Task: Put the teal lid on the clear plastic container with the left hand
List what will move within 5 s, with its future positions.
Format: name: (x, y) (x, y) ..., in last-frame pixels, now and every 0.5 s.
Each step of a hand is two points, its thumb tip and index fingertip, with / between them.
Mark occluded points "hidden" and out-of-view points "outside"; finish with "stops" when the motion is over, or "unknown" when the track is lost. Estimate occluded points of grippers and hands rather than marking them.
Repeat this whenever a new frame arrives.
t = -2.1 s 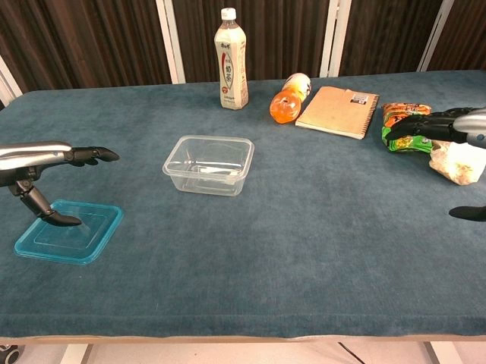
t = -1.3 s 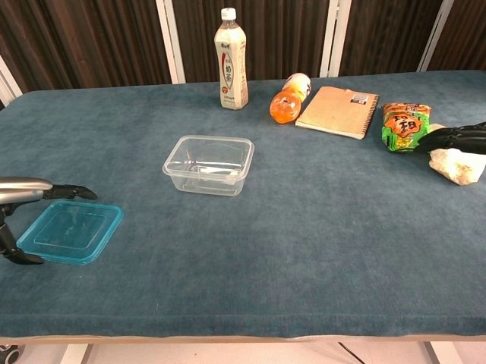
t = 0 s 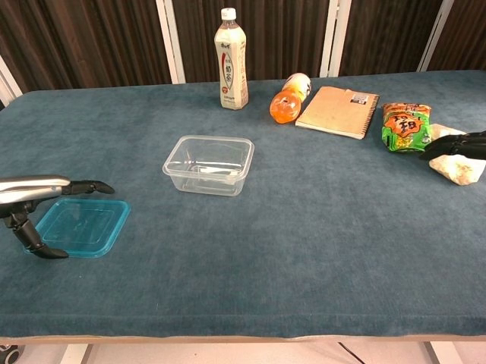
teal plastic lid: (77, 227) (77, 227) (78, 227) (76, 224) (63, 210) (77, 174) (142, 142) (201, 144) (202, 151) (203, 153) (207, 155)
left robot hand: (68, 256)/(115, 192) (74, 256)/(120, 193) (77, 259)/(120, 197) (78, 254)/(119, 195) (66, 241)/(103, 178) (82, 204)/(113, 137) (150, 172)/(174, 106) (212, 174)/(231, 115) (214, 179)/(232, 125) (215, 180)/(232, 127) (219, 182)/(236, 130)
right robot hand: (484, 236)/(419, 157) (484, 236)/(421, 158) (484, 235)/(422, 156) (484, 236)/(424, 157) (484, 239)/(423, 161) (484, 243)/(428, 164) (484, 246)/(456, 166) (484, 248)/(476, 168) (484, 245)/(481, 165) stops

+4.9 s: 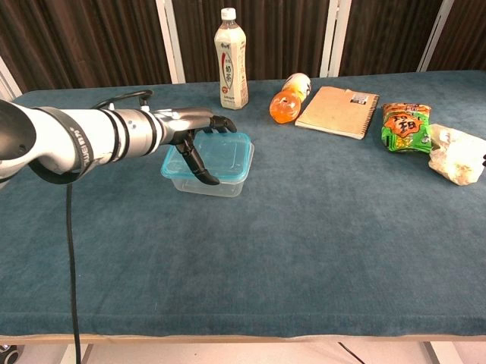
clear plastic container: (209, 165) (208, 164) (206, 162) (204, 162) (205, 162) (205, 162) (205, 162) (204, 162) (201, 163) stops
left robot hand: (219, 183)/(236, 130) (219, 180)/(236, 126) (217, 181)/(234, 127) (216, 181)/(232, 126) (215, 181)/(234, 123) (214, 170)/(239, 120) (216, 157)/(244, 126) (218, 162)/(246, 135) (214, 150)/(243, 123) (184, 139)/(212, 112) (173, 145)/(201, 120)

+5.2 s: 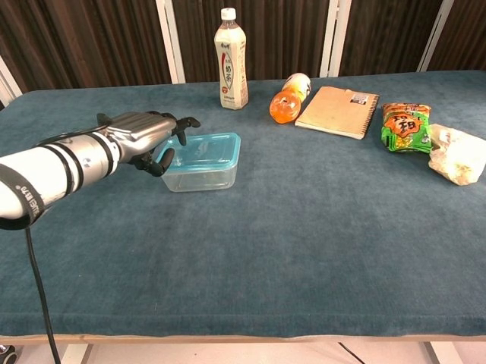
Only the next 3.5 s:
left robot hand: (172, 149)/(200, 125) (172, 148)/(202, 122) (159, 143)/(193, 111) (153, 165)/(190, 134) (159, 174)/(195, 143) (162, 180)/(198, 149) (163, 174)/(198, 133) (65, 185)/(99, 116)
right robot hand: outside outside (484, 265)/(482, 187) (484, 272)/(475, 194) (484, 273)/(473, 195) (484, 273)/(475, 195) (484, 270)/(477, 192) outside

